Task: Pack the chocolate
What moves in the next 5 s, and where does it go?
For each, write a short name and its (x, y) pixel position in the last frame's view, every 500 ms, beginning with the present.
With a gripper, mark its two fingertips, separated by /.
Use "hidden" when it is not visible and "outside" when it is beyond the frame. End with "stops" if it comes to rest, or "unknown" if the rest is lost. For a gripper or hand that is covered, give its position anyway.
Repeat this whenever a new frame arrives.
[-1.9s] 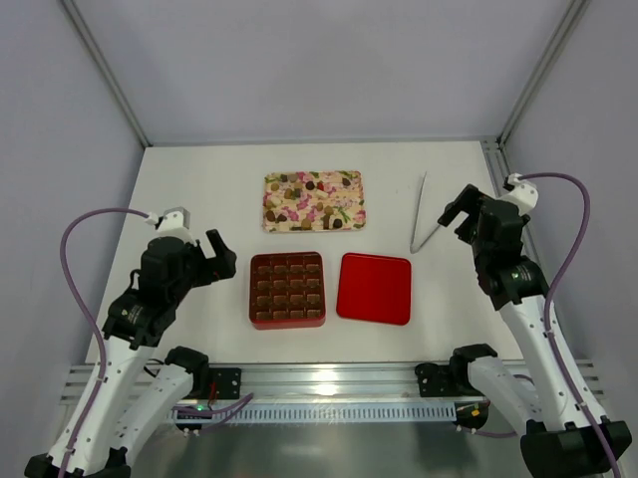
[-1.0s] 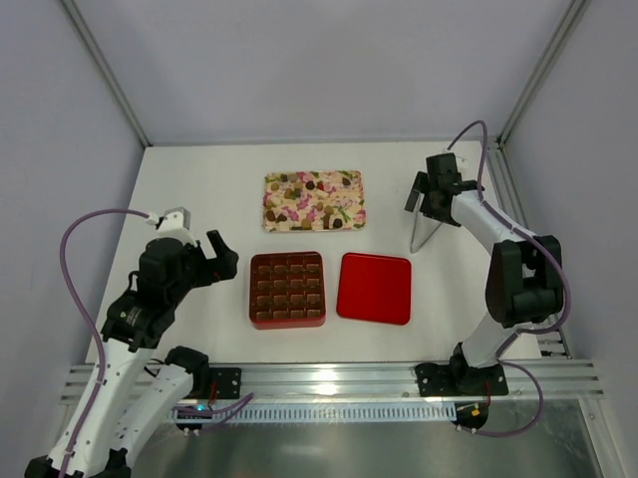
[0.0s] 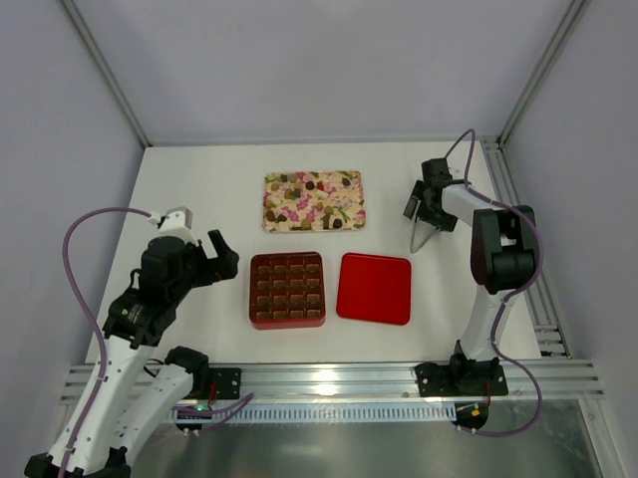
metal tongs: (427, 217) (427, 217) (399, 215) (371, 212) (349, 213) (342, 212) (336, 212) (335, 214) (336, 219) stops
robot's right gripper: (414, 219)/(441, 229) (419, 221)/(434, 226) (412, 194)/(427, 198) (375, 203)/(388, 204) (336, 222)/(348, 220) (329, 213)/(340, 210) (330, 222)/(340, 219) (330, 224)/(340, 221) stops

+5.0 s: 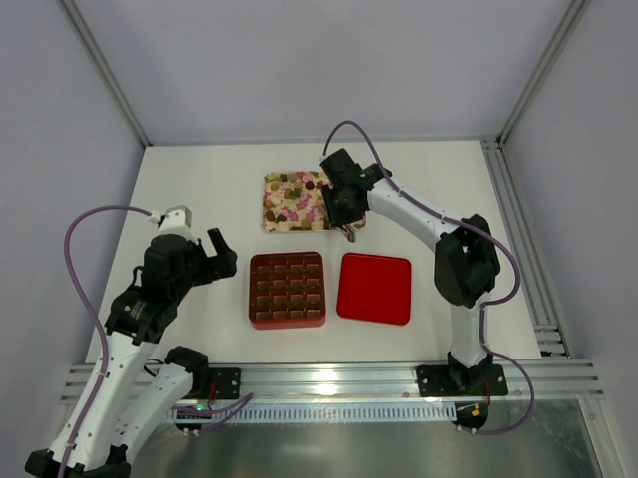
metal tongs: (338, 219) (338, 218) (337, 214) (337, 212) (335, 210) (329, 213) (310, 252) (299, 270) (296, 268) (293, 260) (321, 229)
dark round chocolate: hidden (328, 210) (325, 207) (322, 204) (318, 202) (302, 202) (278, 244) (266, 264) (264, 268) stops
robot's right gripper: (333, 226)/(343, 224) (334, 226)/(343, 223) (335, 222)/(342, 220) (336, 220)/(342, 218) (333, 218)/(340, 217) (331, 216)/(338, 215) (310, 266)/(317, 262) (299, 277)/(305, 274) (294, 276)/(302, 272) (293, 273)/(303, 268) (321, 233)/(332, 230)

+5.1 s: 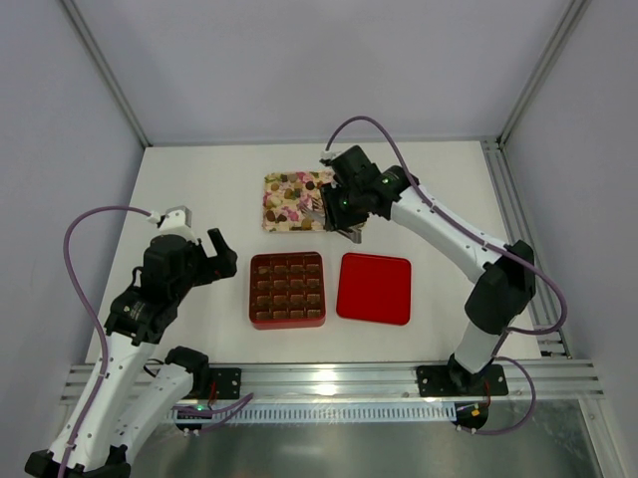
metal tongs: (330, 220) (327, 220) (328, 224) (328, 225) (327, 226) (327, 226) (327, 227) (325, 222) (313, 245) (307, 266) (307, 267)
caramel-colored chocolate: (306, 223) (306, 223) (306, 223) (306, 223) (306, 223) (306, 222) (306, 221) (303, 214) (283, 233) (278, 257) (279, 264)
robot's right gripper: (327, 228)/(339, 225) (323, 229)/(336, 225) (324, 232)/(337, 228) (323, 231)/(336, 227) (321, 233)/(334, 228) (321, 235)/(333, 231) (323, 235)/(332, 232) (324, 226)/(333, 223) (313, 250)/(321, 246) (307, 272)/(315, 267) (304, 275)/(313, 269)

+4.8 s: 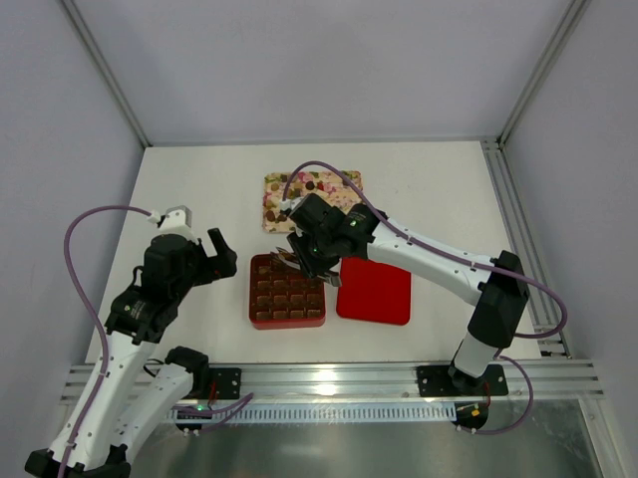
metal tongs: (306, 267) (307, 267) (324, 236) (343, 209) (348, 211) (347, 220) (345, 226) (344, 221) (340, 218) (329, 235) (323, 254)
brown rectangular chocolate: hidden hidden (326, 221) (326, 221) (326, 221) (326, 221) (326, 219) (325, 213) (317, 211) (299, 226) (294, 247)
robot's right gripper: (305, 274)/(313, 269) (303, 275)/(314, 269) (311, 254)/(323, 248) (344, 213)/(356, 209) (342, 220)/(354, 216) (343, 229)/(354, 226) (342, 233)/(353, 230) (343, 231)/(350, 229) (341, 220)/(347, 218) (325, 245)/(332, 242) (322, 263)/(329, 259)

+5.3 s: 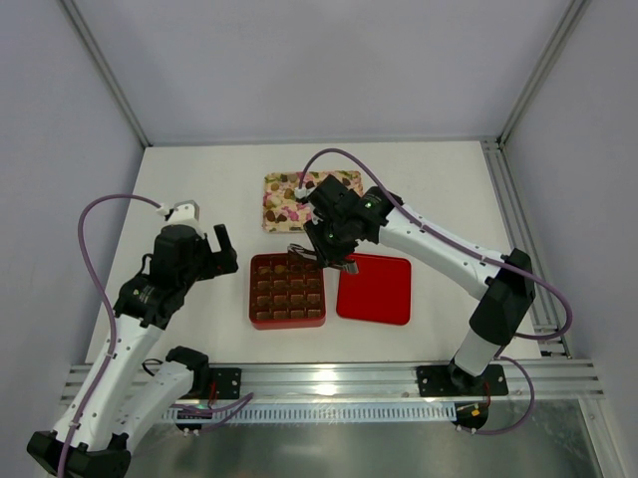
metal tongs: (322, 258) (321, 258) (353, 218) (353, 221) (354, 223) (354, 225) (354, 206) stops
brown rectangular chocolate: (293, 251) (295, 264) stops
robot's right gripper: (322, 265)/(328, 261) (320, 266)/(330, 260) (350, 225)/(361, 222) (352, 230)/(364, 227) (351, 231)/(364, 227) (353, 232)/(363, 229) (351, 213)/(364, 210) stops

